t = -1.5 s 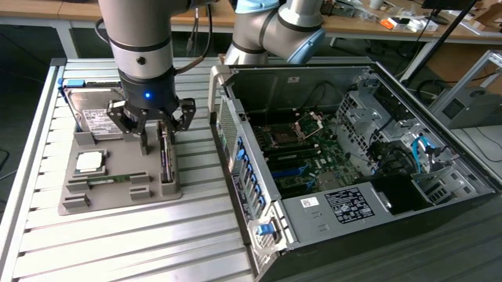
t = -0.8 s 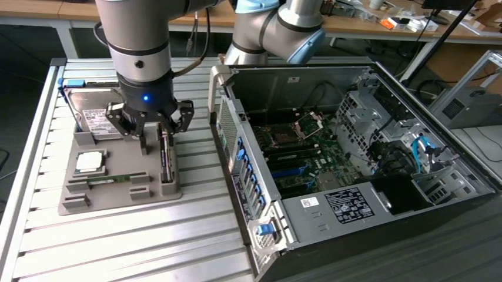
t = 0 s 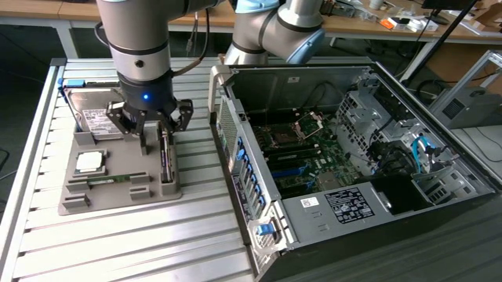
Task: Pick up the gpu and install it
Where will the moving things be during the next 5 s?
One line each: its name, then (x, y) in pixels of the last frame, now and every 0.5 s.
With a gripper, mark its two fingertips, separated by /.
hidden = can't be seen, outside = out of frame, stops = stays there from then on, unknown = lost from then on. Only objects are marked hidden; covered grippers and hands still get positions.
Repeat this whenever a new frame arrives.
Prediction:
gripper: (169, 140)/(144, 141) (169, 140)/(145, 142) (172, 141)/(148, 143) (173, 142)/(149, 144) (173, 142)/(149, 144) (173, 142)/(149, 144) (171, 143)/(151, 144) (167, 143)/(156, 144) stops

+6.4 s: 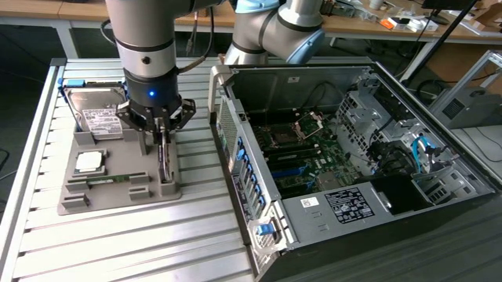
graphics card with metal bracket: (163, 145) (163, 144) (163, 142) (162, 141) (162, 139) (162, 137) (161, 135) (161, 133) (161, 132) stops
gripper: (166, 139)/(157, 139) (165, 137)/(156, 138) (165, 135)/(156, 136) (165, 134)/(156, 134) (165, 132)/(156, 132) (165, 130)/(156, 131) (165, 128)/(155, 129) (165, 126)/(155, 127) (164, 125)/(155, 125) (164, 123)/(155, 124) (164, 121)/(154, 121)

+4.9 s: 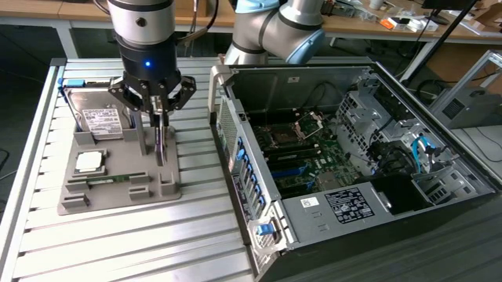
graphics card with metal bracket: (160, 128) (160, 126) (160, 124) (159, 122) (159, 120) (159, 117) (158, 114) (158, 111) (158, 109) (158, 107) (157, 104)
gripper: (164, 121)/(155, 122) (164, 119)/(154, 120) (164, 117)/(154, 118) (164, 115)/(154, 115) (163, 112)/(153, 113) (163, 110)/(153, 110) (163, 107)/(153, 108) (163, 105)/(152, 105) (163, 102)/(152, 102) (162, 99)/(152, 99) (162, 96)/(151, 97)

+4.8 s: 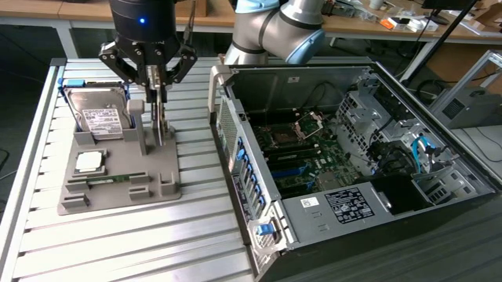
graphics card with metal bracket: (158, 105) (157, 103) (157, 100) (157, 98) (156, 94) (156, 91) (155, 88) (155, 85) (154, 82) (154, 78) (154, 76)
gripper: (162, 98)/(152, 98) (162, 95)/(151, 95) (162, 92)/(151, 92) (161, 90)/(151, 90) (161, 87)/(150, 87) (161, 83)/(150, 83) (161, 80)/(149, 80) (161, 77)/(149, 77) (160, 73)/(149, 73) (160, 70)/(148, 70) (160, 67)/(148, 67)

